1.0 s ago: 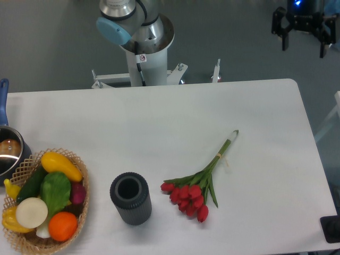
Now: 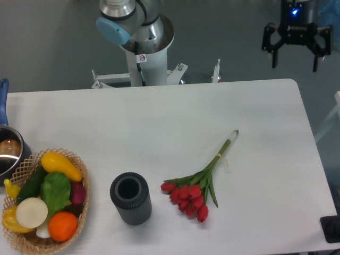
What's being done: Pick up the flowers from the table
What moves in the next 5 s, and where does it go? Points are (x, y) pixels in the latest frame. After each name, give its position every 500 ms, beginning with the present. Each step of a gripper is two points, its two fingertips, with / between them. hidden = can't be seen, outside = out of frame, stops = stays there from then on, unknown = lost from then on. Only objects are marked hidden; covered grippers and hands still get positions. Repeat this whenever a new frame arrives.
gripper: (311, 72)/(274, 68) (295, 96)/(257, 92) (266, 124)/(232, 116) (249, 138)/(219, 128) (237, 156)/(210, 143) (230, 162)/(205, 149) (228, 162)/(203, 149) (226, 168)/(202, 156) (222, 171)/(204, 160) (219, 171)/(207, 164) (216, 169)/(211, 166)

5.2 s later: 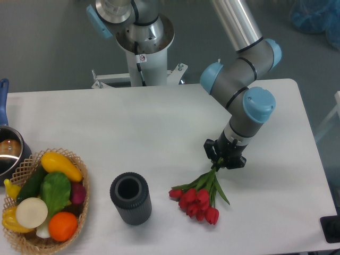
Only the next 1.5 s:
bouquet of red tulips: (205, 186) (216, 191) (231, 191) (257, 175)
gripper: (215, 168)/(212, 166) (228, 166)/(224, 164) (239, 171)/(235, 169) (263, 157)/(257, 155)

